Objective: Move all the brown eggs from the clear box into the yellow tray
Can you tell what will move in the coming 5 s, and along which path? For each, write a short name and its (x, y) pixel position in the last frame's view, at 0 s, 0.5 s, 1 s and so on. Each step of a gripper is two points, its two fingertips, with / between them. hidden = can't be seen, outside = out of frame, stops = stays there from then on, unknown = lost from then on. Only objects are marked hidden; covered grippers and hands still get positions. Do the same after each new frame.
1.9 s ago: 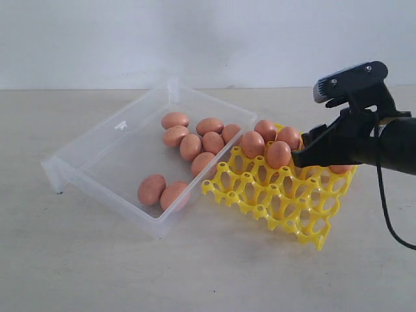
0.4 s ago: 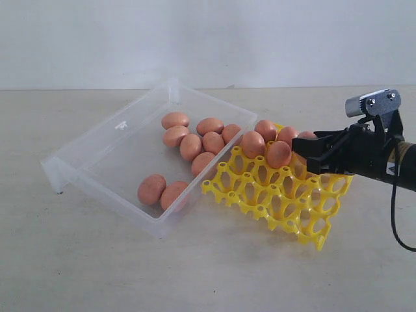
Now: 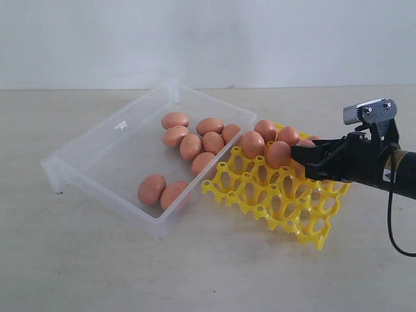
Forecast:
brown egg: (304, 154) (302, 164) (305, 166) (305, 166) (305, 166) (305, 166) (305, 166) (305, 166) (306, 166) hidden (306, 166)
brown egg: (151, 189) (151, 189) (151, 189) (151, 189) (151, 189) (151, 189) (151, 189) (141, 192) (134, 170) hidden hidden
robot's right gripper: (293, 151)/(314, 145) (292, 146)/(314, 140) (291, 138)/(314, 132) (249, 99)/(250, 99) (187, 105)/(187, 105) (116, 170)/(139, 164) (133, 174)/(168, 171) (124, 193)/(153, 196) (120, 174)/(148, 177) (100, 145)/(131, 140) (70, 112)/(105, 101)

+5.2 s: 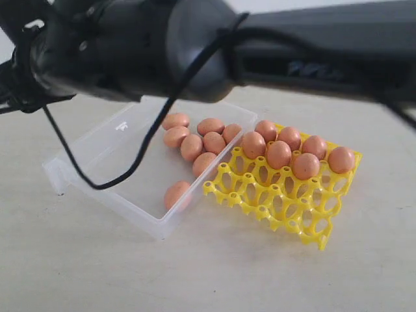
brown egg: (306, 166) (306, 166) (306, 166) (306, 166) (306, 166) (306, 166) (306, 166) (306, 165) (308, 164) (311, 163) (314, 161)
brown egg: hidden hidden hidden hidden (337, 138) (319, 172) (326, 172) (332, 168) (335, 168) (338, 169) (341, 170)
brown egg: (341, 160) (341, 160) (341, 160) (341, 160) (341, 160) hidden (341, 159) (342, 158) (344, 155) (345, 153) (347, 150)
robot's right gripper: (22, 85)/(59, 66) (203, 66)/(233, 49) (405, 11)/outside (352, 74)/(363, 82) (322, 127)/(335, 129) (304, 169)/(321, 168) (311, 168)/(329, 166) (317, 164)/(337, 161) (318, 163)/(338, 161) (313, 164)/(344, 162) (324, 105)/(358, 99)

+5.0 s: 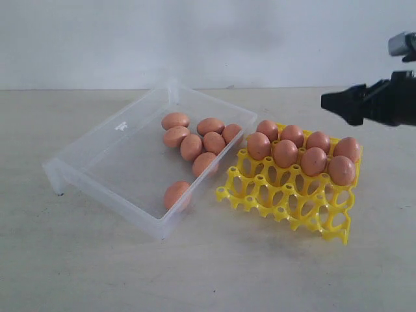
brown egg: (175, 121) (175, 121) (175, 121) hidden hidden hidden hidden (164, 126) (153, 109) hidden (244, 120)
robot's right gripper: (324, 105)/(358, 99) outside (209, 81)/(210, 80) (176, 143)/(176, 143) (155, 133)/(188, 124) (168, 136)/(200, 136) (174, 151)/(198, 152) (152, 116)/(178, 110) (124, 104)/(154, 90) (240, 97)/(270, 90) (208, 95)/(228, 94)

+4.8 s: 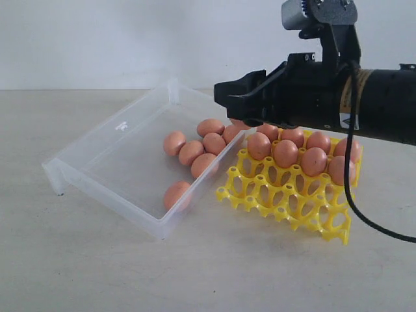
brown egg: (240, 115) (250, 127) (252, 138) (250, 146) (250, 153) (252, 162) stops
robot's right gripper: (215, 91)/(243, 86) (224, 112)/(238, 111) (238, 132)/(253, 121) (230, 147)/(244, 136) (230, 147)/(243, 134) (230, 147)/(244, 133) (221, 126)/(232, 117) (181, 88)/(181, 88) (170, 167)/(170, 167) (184, 180)/(184, 180) (162, 149)/(162, 149)

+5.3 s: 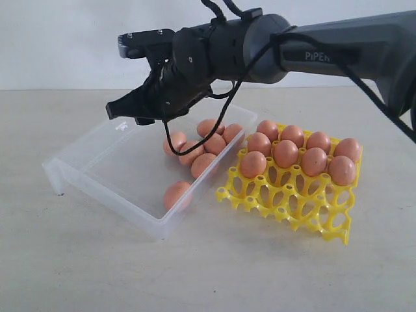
clear plastic box: (151, 159) (151, 159) (151, 158) (150, 158) (151, 158) (152, 159) (153, 160) (156, 164) (159, 168) stops
brown egg: (174, 144) (174, 144) (169, 142) (164, 140) (163, 139) (166, 139) (170, 140) (172, 143) (171, 147) (160, 148) (159, 152)
brown egg: (191, 153) (192, 147) (189, 144) (185, 143) (184, 142) (186, 144) (188, 146) (192, 146) (196, 146) hidden hidden
brown egg: (214, 144) (217, 144) (214, 146) (210, 148) (208, 149) (208, 151) (208, 152) (215, 155) (221, 158) (216, 161) (216, 161)
brown egg: (205, 166) (204, 166) (202, 167) (201, 168) (199, 169) (197, 171) (195, 173) (202, 176) (209, 180) stops
brown egg: (177, 196) (177, 196) (177, 195) (176, 195) (177, 195) (178, 196) (179, 196) (188, 201) (196, 205) stops
robot's right gripper: (138, 120)/(159, 114) (169, 139)/(197, 142) (173, 147)/(199, 153) (167, 133)/(193, 139) (164, 116)/(191, 112) (194, 153)/(207, 131) (206, 157)/(210, 133) (208, 172)/(213, 148) (200, 164)/(212, 144) (177, 163)/(199, 153) (197, 158)/(212, 139)

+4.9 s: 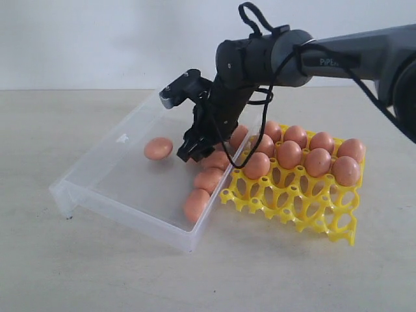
brown egg: (158, 148) (164, 169) (169, 190) (172, 207) (166, 209) (167, 209) (173, 207) stops
brown egg: hidden hidden hidden (200, 149) (201, 150) (211, 152) (214, 153) (220, 159) (225, 163) stops
brown egg: (216, 161) (217, 162) (219, 163) (218, 160) (207, 139) (261, 87) (381, 57) (344, 100) (295, 142) (292, 158) (292, 158)
robot's right gripper: (193, 158)/(211, 141) (205, 168)/(216, 147) (216, 177)/(223, 155) (213, 172)/(220, 151) (187, 147)/(205, 132) (226, 116)/(255, 102) outside (298, 99)/(310, 96) (269, 161)/(284, 154) (278, 159)/(296, 151) (277, 157)/(295, 150)

